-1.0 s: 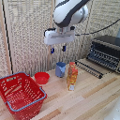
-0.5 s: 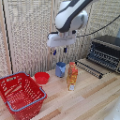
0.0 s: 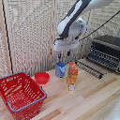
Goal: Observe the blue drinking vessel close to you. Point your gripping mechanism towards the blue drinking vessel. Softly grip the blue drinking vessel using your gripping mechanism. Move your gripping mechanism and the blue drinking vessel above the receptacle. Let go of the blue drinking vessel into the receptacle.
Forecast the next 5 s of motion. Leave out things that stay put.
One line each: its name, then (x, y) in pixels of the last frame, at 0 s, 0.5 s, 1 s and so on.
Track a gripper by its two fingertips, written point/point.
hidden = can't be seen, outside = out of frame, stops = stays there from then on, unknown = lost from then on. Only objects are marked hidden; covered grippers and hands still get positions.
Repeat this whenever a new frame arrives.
blue cup: (61, 70) (61, 70) (61, 70) (61, 70) (60, 64) (60, 56) (58, 47) (50, 46) (38, 49) (26, 57) (15, 74)
gripper: (69, 56)/(61, 57) (70, 65)/(62, 67) (69, 68)/(61, 70) (67, 69)/(63, 70) (65, 66)/(65, 66) (65, 56)/(65, 56) (63, 47)/(63, 47) (55, 45)/(55, 45) (44, 47)/(43, 47) (32, 53)/(32, 53) (21, 69)/(21, 69)

